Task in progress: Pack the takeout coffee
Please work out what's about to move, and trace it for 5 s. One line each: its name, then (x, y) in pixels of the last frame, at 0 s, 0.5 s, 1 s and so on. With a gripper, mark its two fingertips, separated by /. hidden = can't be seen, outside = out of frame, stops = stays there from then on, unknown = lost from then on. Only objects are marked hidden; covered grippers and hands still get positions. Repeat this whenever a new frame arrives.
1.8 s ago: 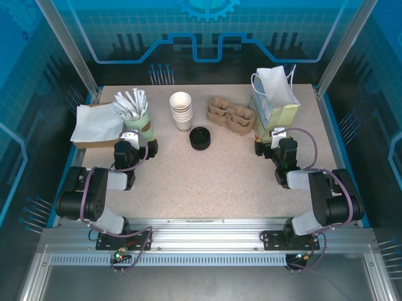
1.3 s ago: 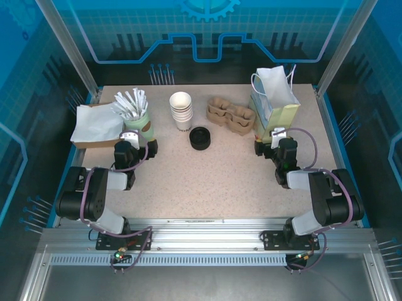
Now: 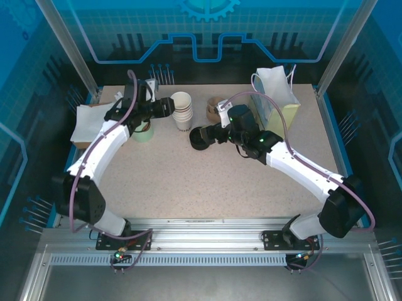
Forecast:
brown paper cup: (181, 105) (181, 105) (181, 105) (181, 105) (182, 105) (182, 105) (182, 104) (181, 104) (180, 101) (175, 82) (194, 162)
robot's left gripper: (158, 106)/(171, 105) (167, 98)/(176, 97) (168, 96)/(175, 96) (169, 99)/(174, 99) (170, 100)/(173, 100) (170, 98)/(172, 98) (170, 100)/(173, 100) (170, 100)/(172, 100) (170, 96)/(171, 96) (163, 77)/(163, 77) (184, 155)/(184, 155)
robot's right gripper: (204, 129)/(223, 120) (202, 131)/(221, 122) (202, 134)/(220, 125) (201, 135)/(220, 126) (201, 136)/(220, 127) (201, 137)/(220, 128) (201, 137)/(220, 128) (201, 137)/(220, 128) (201, 138)/(220, 128) (203, 138)/(222, 127) (225, 140)/(246, 129)

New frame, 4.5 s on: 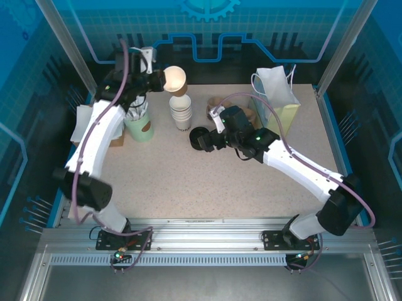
brown paper cup: (175, 82) (194, 162) (205, 176) stops
robot's left gripper: (163, 77)/(163, 77) (184, 156)/(184, 156) (196, 169)/(197, 170) (186, 160)/(196, 162) (171, 148)/(182, 149) (169, 152)/(181, 153) stops
robot's right gripper: (203, 138)/(222, 127) (225, 140)/(246, 129) (227, 146)/(248, 136) (214, 145)/(231, 139) (204, 135)/(213, 132) (206, 134)/(210, 132) stops

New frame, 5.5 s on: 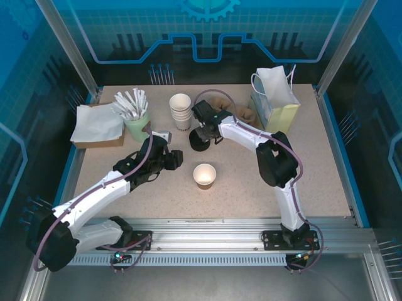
black plastic lid: (199, 138) (199, 137) (197, 132) (197, 119) (197, 107) (197, 102) (196, 104) (195, 114) (193, 124) (197, 141) (201, 158)
robot's left gripper: (167, 154)/(179, 154) (166, 155)/(178, 155) (165, 155)/(177, 155) (173, 131)/(184, 127) (185, 111)/(189, 102) (192, 106)/(193, 96) (193, 105)/(193, 95) (194, 103)/(193, 96) (187, 124)/(193, 119) (191, 163)/(205, 168) (197, 166)/(210, 173)
robot's right gripper: (206, 134)/(209, 132) (206, 133)/(209, 132) (205, 128)/(208, 127) (218, 111)/(220, 111) (203, 104)/(204, 105) (200, 102)/(200, 103) (197, 104)/(197, 105) (196, 104)/(197, 105) (215, 112)/(223, 114) (236, 144)/(253, 142) (236, 148)/(254, 145)

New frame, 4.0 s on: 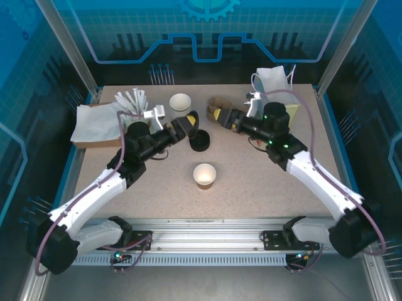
black plastic lid: (193, 124) (197, 141) (201, 158) (204, 172) stops
robot's left gripper: (187, 124)/(193, 119) (191, 163)/(205, 168) (197, 166)/(210, 173) (198, 167)/(211, 175) (199, 167)/(212, 175) (199, 168)/(212, 176) (198, 171)/(211, 177) (198, 169)/(212, 175) (197, 168)/(212, 175) (198, 166)/(215, 173) (166, 152)/(184, 152)
robot's right gripper: (216, 112)/(224, 114) (236, 144)/(253, 142) (236, 148)/(254, 145) (236, 149)/(254, 146) (236, 149)/(254, 147) (235, 150)/(252, 148) (234, 151)/(251, 148) (233, 152)/(250, 149) (231, 151)/(248, 148) (230, 151)/(247, 147) (210, 173)/(225, 158)

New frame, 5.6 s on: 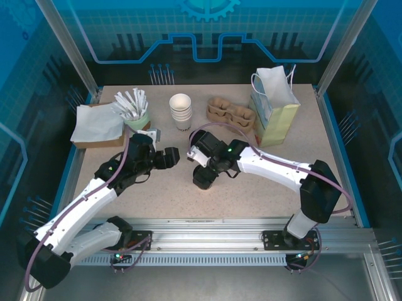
robot's left gripper: (159, 153)/(176, 152) (158, 154)/(176, 153) (158, 159)/(175, 158) (160, 163)/(177, 161) (162, 163)/(178, 162) (162, 164)/(179, 162) (165, 166)/(182, 164) (181, 171)/(196, 169) (188, 173)/(200, 172) stops
robot's right gripper: (199, 181)/(210, 163) (202, 180)/(210, 167) (202, 180)/(210, 168) (202, 179)/(210, 167) (200, 178)/(211, 164) (201, 178)/(212, 164) (201, 177)/(213, 163) (212, 171)/(225, 164) (211, 172)/(220, 168) (210, 172)/(218, 169) (208, 167)/(219, 164)

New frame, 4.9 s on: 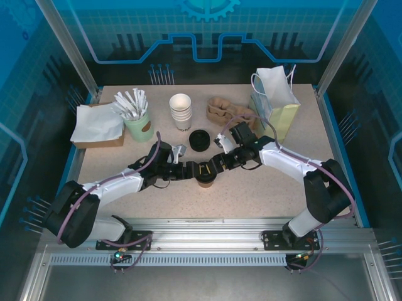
brown paper cup: (205, 175) (205, 175) (205, 175) (205, 175) (205, 175) (202, 177) (203, 178) (204, 178) (202, 178) (194, 177) (186, 176)
black plastic lid: (205, 172) (205, 172) (205, 172) (205, 172) (204, 172) (202, 174) (202, 175) (203, 175) (202, 175) (194, 174) (186, 173)
robot's left gripper: (188, 173)/(200, 171) (184, 166)/(197, 164) (182, 170)/(196, 168) (181, 169)/(195, 168) (177, 168)/(192, 168) (175, 168)/(190, 168) (175, 168)/(190, 168) (175, 168)/(190, 167) (174, 167)/(190, 167) (169, 167)/(185, 166) (164, 163)/(181, 162)
robot's right gripper: (209, 169)/(219, 165) (213, 166)/(227, 160) (211, 168)/(224, 166) (209, 172)/(218, 172) (207, 170)/(215, 170) (204, 174)/(212, 174) (205, 175)/(214, 176) (205, 175)/(216, 176) (207, 178)/(214, 179) (197, 177)/(204, 177) (188, 170)/(196, 171)

